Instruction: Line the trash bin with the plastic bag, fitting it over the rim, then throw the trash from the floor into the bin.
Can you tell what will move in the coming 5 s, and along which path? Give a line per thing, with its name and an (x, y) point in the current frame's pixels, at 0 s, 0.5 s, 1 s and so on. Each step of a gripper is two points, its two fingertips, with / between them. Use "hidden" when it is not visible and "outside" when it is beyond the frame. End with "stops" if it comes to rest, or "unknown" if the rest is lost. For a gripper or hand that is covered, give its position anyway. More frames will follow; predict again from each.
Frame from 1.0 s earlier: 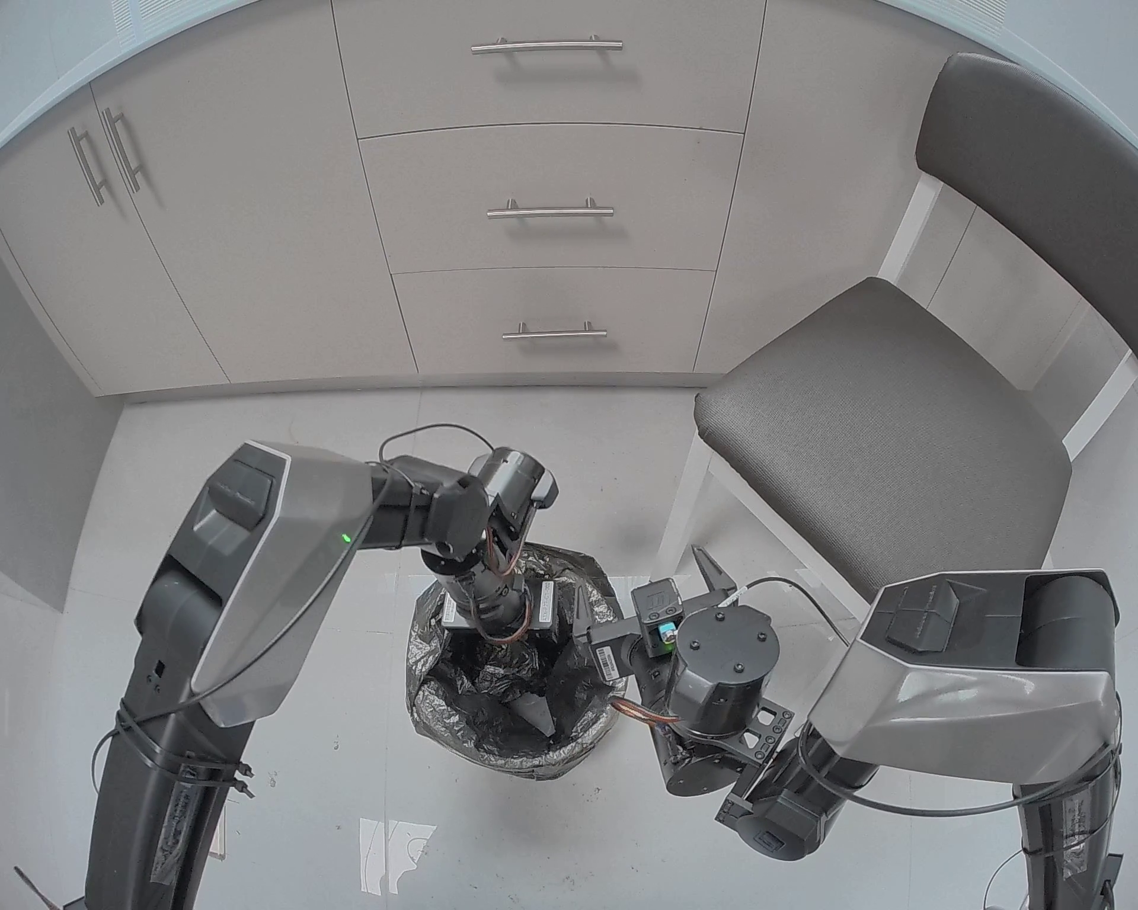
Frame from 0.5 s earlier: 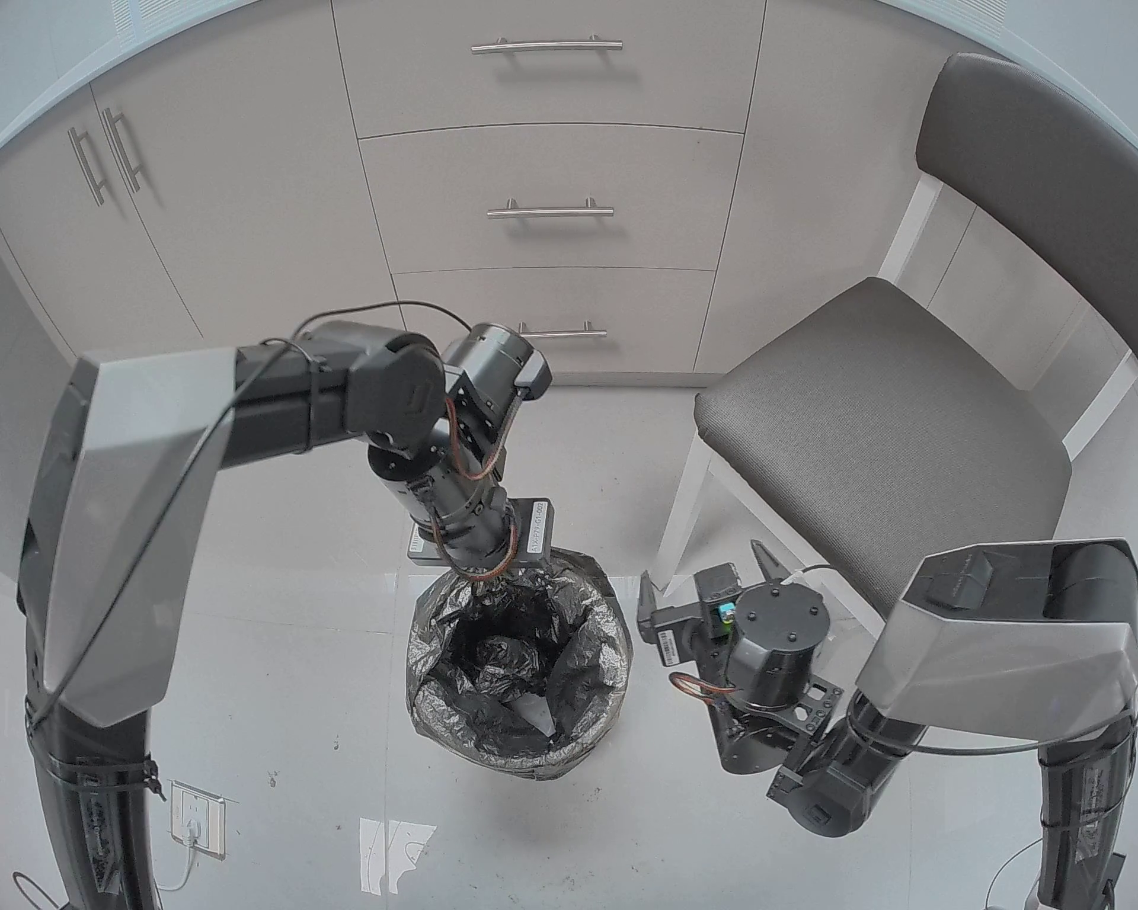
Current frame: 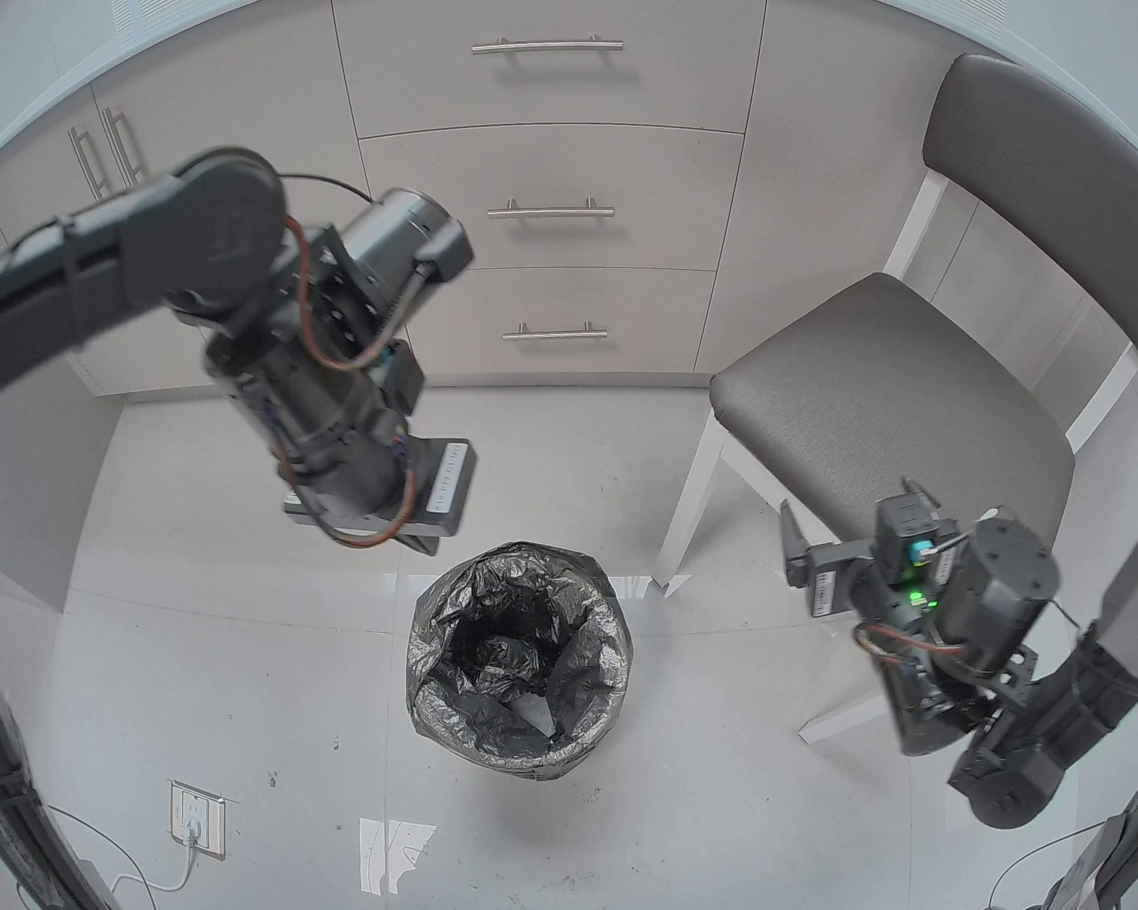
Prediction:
robot's left gripper: (427, 546)/(432, 546) (60, 514)/(62, 514) outside outside outside outside (70, 775)/(73, 776) (88, 784)/(91, 786) stops
robot's right gripper: (795, 493)/(908, 473) (1078, 434)/outside outside outside outside outside outside outside outside (1065, 771)/(1133, 722) (1099, 737)/outside

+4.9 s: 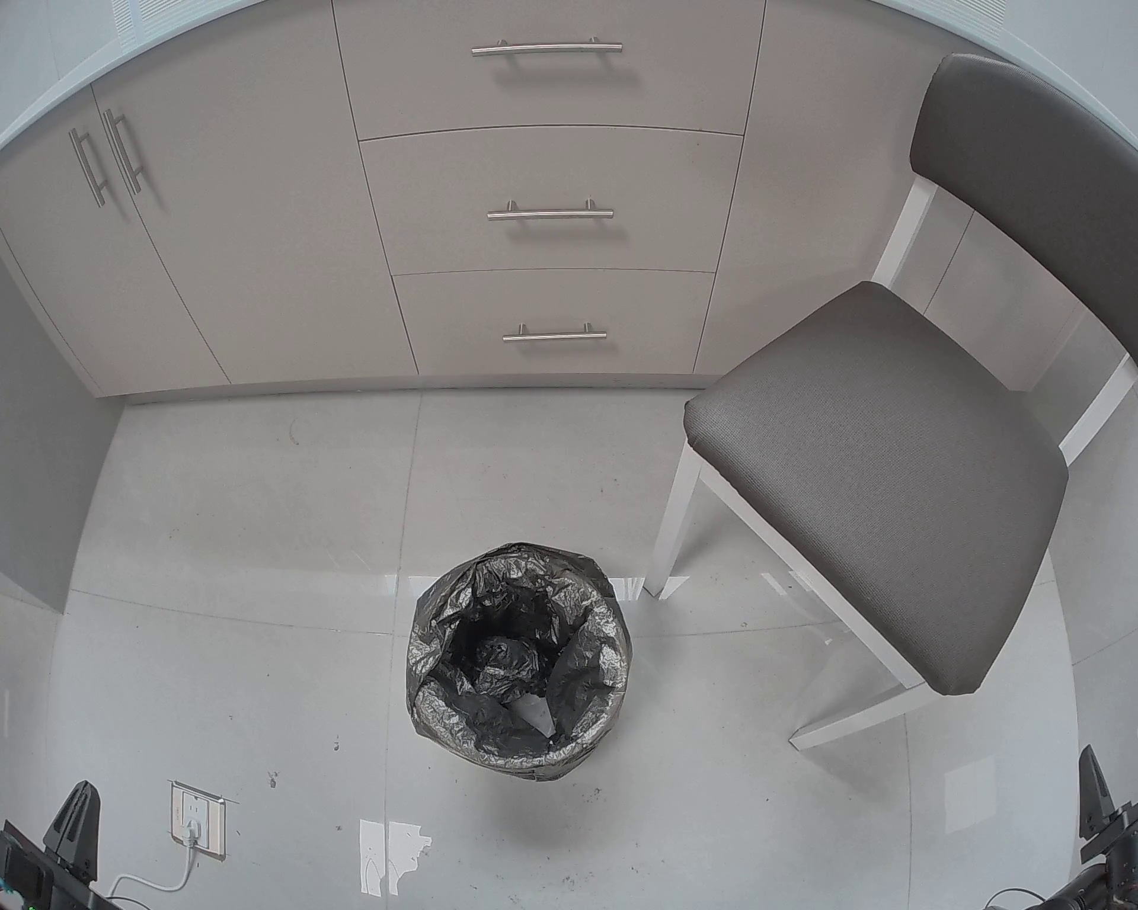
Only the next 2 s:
robot's right gripper: (1093, 743)/outside (1090, 747)/outside (1063, 773)/(1133, 714) (1073, 763)/(1132, 719) (1061, 775)/(1122, 727)

